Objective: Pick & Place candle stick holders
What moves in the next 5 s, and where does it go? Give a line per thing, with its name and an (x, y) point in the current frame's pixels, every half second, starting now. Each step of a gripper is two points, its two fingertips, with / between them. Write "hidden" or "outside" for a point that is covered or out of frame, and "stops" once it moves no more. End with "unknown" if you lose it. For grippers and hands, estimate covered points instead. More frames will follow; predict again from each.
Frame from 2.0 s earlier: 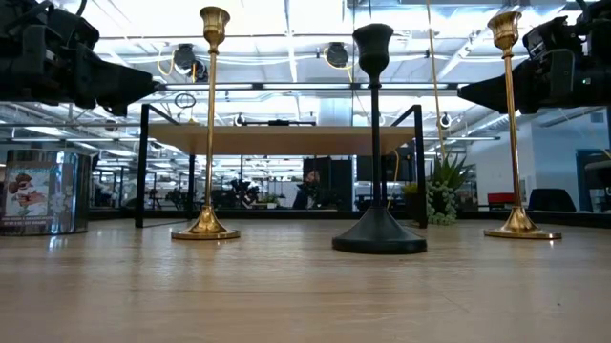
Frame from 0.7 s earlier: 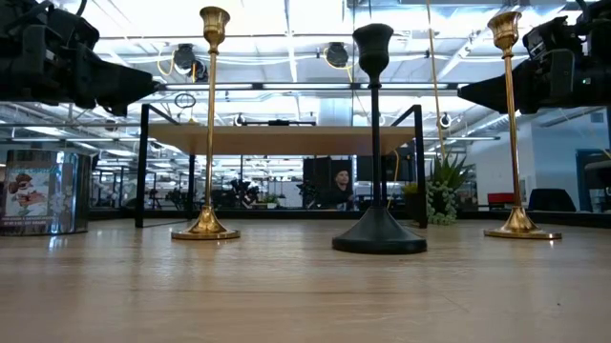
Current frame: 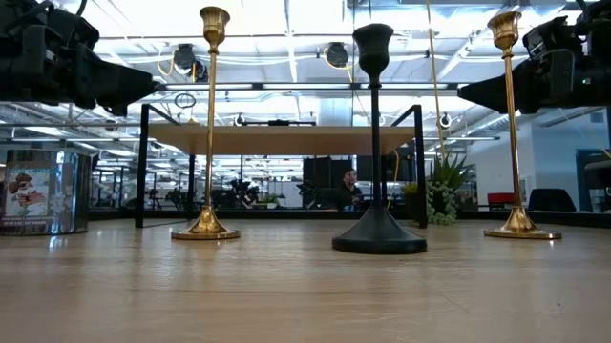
gold candlestick holder: (513, 126) (513, 126) (513, 126) (513, 126) (513, 126) (513, 126) (512, 126) (512, 127) (511, 121) (486, 53) (415, 12)
robot's left gripper: (159, 84)/(149, 77) (159, 72)/(149, 65) (159, 73)/(149, 61) (159, 78)/(149, 71) (159, 79)/(149, 70) (159, 80)/(149, 69) (159, 80)/(149, 69) (159, 80)/(149, 69) (159, 78)/(149, 67) (159, 68)/(149, 57) (158, 62)/(148, 50)
robot's right gripper: (469, 83)/(466, 86) (469, 83)/(466, 86) (469, 83)/(466, 86) (469, 68)/(467, 74) (497, 39)/(483, 49) (501, 75)/(488, 85) (535, 60)/(514, 72) (517, 65)/(502, 74) (502, 70)/(501, 70) outside outside

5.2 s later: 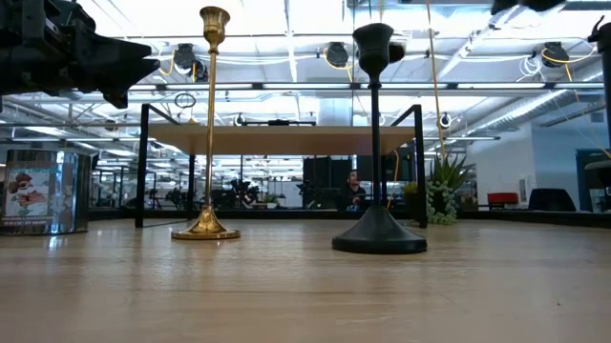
gold candlestick holder: (374, 4) (356, 67) (355, 84) stops
gold candlestick holder: (210, 124) (210, 124) (210, 124) (210, 124) (210, 124) (210, 124) (210, 124) (210, 124) (210, 83) (211, 42) (210, 24)
robot's left gripper: (158, 61)/(148, 50) (158, 61)/(148, 50) (158, 62)/(148, 50) (158, 62)/(148, 50) (152, 56)/(139, 43) (161, 55)/(147, 41) (188, 76)/(174, 62) (218, 80)/(205, 66) (215, 69)/(213, 67) outside outside
robot's right gripper: outside (352, 21)/(352, 22) (354, 43)/(354, 44) (354, 49)/(355, 51) (356, 66)/(360, 72) (385, 63)/(388, 73) (386, 30)/(382, 45) (389, 15)/(381, 32) (389, 15)/(381, 32) (389, 15)/(381, 32) (383, 31)/(376, 46)

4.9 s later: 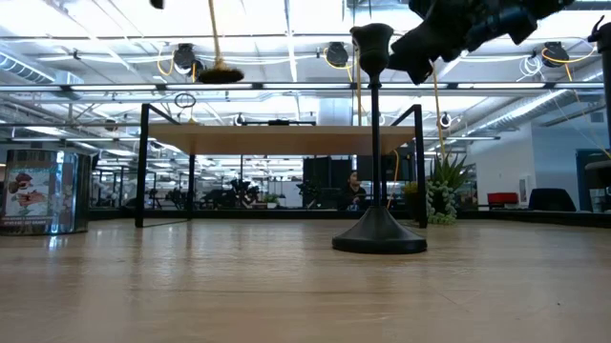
gold candlestick holder: (211, 10) (211, 64) (213, 83) stops
black candlestick holder: (376, 139) (376, 139) (376, 139) (376, 139) (376, 139) (376, 139) (364, 118) (332, 67) (301, 15) (284, 28) (287, 87)
robot's left gripper: outside (216, 40)/(217, 39) (221, 69)/(222, 68) (220, 77)/(222, 76) (219, 75)/(221, 74) (212, 73)/(219, 69) (192, 59)/(197, 51) (190, 54)/(193, 43) stops
robot's right gripper: (388, 35)/(380, 50) (378, 17)/(371, 31) (378, 18)/(371, 32) (379, 19)/(371, 33) (387, 11)/(365, 37) (398, 53)/(367, 82) (357, 91)/(328, 116) (333, 117)/(330, 120) outside outside (285, 75)/(286, 76)

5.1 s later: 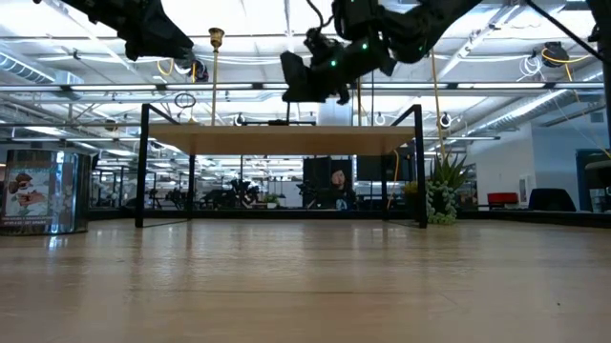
shiny labeled candle jar: (45, 191) (45, 191) (45, 191) (45, 191) (45, 191) (45, 191) (45, 191) (45, 191) (46, 191) (110, 128) (178, 62)
robot's left gripper: (189, 55)/(192, 45) (189, 55)/(192, 45) (186, 61)/(188, 50) (153, 82)/(148, 65) (68, 131)/(73, 124) (34, 159)/(38, 156) (42, 159)/(47, 157) (47, 165)/(51, 164) (47, 173)/(47, 173) (116, 118)/(116, 118) (180, 46)/(180, 46)
robot's right gripper: (287, 88)/(288, 88) (285, 89)/(287, 90) (281, 90)/(289, 93) (287, 98)/(296, 98) (276, 86)/(285, 87) (268, 74)/(276, 76) (264, 67)/(272, 70) (259, 58)/(268, 61) (259, 58)/(267, 61) (260, 61)/(268, 63) (264, 53)/(272, 55)

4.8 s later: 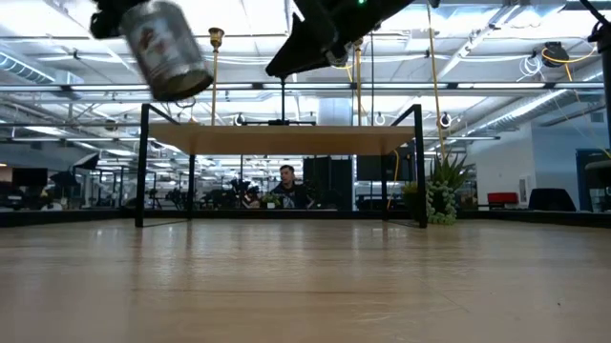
shiny labeled candle jar: (167, 51) (194, 77) (196, 98) (197, 103) stops
robot's left gripper: (159, 55)/(159, 55) (183, 70)/(184, 70) (186, 98)/(186, 98) (186, 97)/(190, 97) (173, 54)/(176, 50) (135, 19)/(126, 9) (18, 57)/outside outside outside outside outside
robot's right gripper: (266, 63)/(273, 65) (265, 53)/(273, 56) (265, 53)/(273, 56) (269, 59)/(276, 62) (286, 54)/(292, 58) (302, 34)/(306, 41) (302, 30)/(306, 38) (302, 30)/(306, 38) (302, 31)/(305, 37) (306, 42)/(309, 47) (301, 36)/(304, 42)

